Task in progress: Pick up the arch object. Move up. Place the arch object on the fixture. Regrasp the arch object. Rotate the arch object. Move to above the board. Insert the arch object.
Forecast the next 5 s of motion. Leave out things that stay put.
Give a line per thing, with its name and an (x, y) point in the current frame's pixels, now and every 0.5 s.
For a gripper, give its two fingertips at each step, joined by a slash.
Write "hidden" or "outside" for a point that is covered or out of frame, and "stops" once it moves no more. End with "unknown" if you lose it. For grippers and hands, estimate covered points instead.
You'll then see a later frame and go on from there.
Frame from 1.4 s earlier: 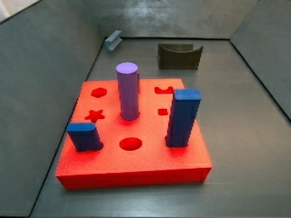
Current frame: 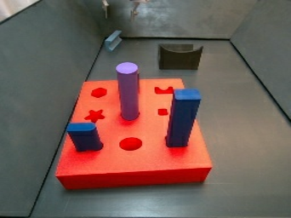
light blue arch block: (113, 41) (113, 41) (113, 41) (113, 41) (113, 41) (115, 41) (115, 41) (116, 41) (116, 37) (116, 30) (115, 24)
gripper: (132, 22)/(110, 18) (128, 31)/(108, 26) (126, 38)/(106, 32) (126, 41)/(107, 36) (134, 44)/(115, 40) (133, 45)/(114, 40) (126, 43)/(118, 41) (125, 43)/(117, 41) (126, 41)/(117, 39) (125, 32)/(116, 30) (126, 26)/(117, 25)

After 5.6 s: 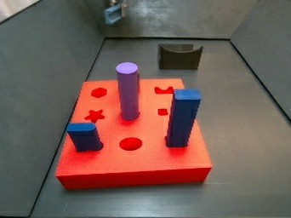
light blue arch block: (114, 14) (112, 5) (110, 0) (129, 1) (144, 12) (161, 15) (174, 6) (179, 3) (181, 10) (181, 25) (180, 44)
gripper: (125, 17)/(116, 15) (125, 8)/(115, 7) outside (138, 2)/(126, 2) (152, 15)/(139, 16) (168, 24)/(154, 25) (181, 6)/(167, 7) (185, 3)/(172, 3) (187, 12)/(174, 12) (185, 36)/(173, 36) (184, 54)/(173, 54)

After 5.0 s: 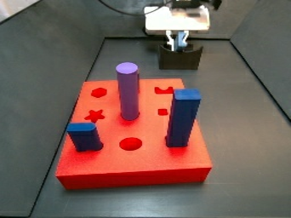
gripper: (184, 54)/(173, 54) (192, 53)/(167, 53) (196, 36)/(169, 37) (199, 21)/(171, 22) (208, 2)/(174, 0) (209, 2)/outside (207, 2)/outside outside outside outside (199, 8)/(168, 6)

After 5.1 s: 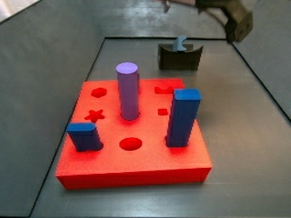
light blue arch block: (179, 46) (179, 46) (179, 46) (176, 41) (161, 17) (149, 0) hidden hidden hidden (128, 2) (128, 13)
gripper: (198, 12)/(168, 11) (194, 33)/(166, 33) (192, 48)/(166, 48) (181, 43)/(169, 43) (168, 21)/(155, 21) outside outside outside outside outside (135, 6)/(121, 6)

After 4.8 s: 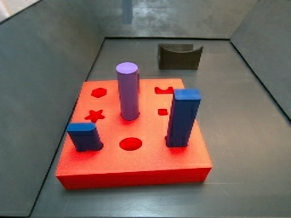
light blue arch block: (127, 5) (128, 24) (129, 43) (130, 50) stops
gripper: outside (135, 19)/(122, 18) (136, 39)/(123, 38) (136, 46)/(124, 46) (145, 41)/(117, 41) (144, 22)/(114, 22) (143, 25)/(115, 21) (140, 27)/(118, 20) (136, 28)/(122, 19) (131, 29)/(127, 18) (127, 31)/(129, 20)

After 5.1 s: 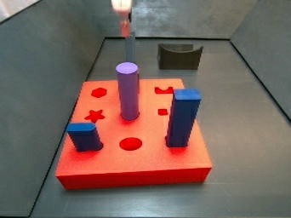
light blue arch block: (130, 51) (130, 51) (131, 46) (133, 25) (134, 9) hidden hidden hidden hidden hidden hidden
gripper: (127, 35)/(129, 24) (128, 52)/(129, 40) (130, 48)/(130, 42) (132, 28)/(132, 23) (133, 4)/outside outside outside outside outside outside outside

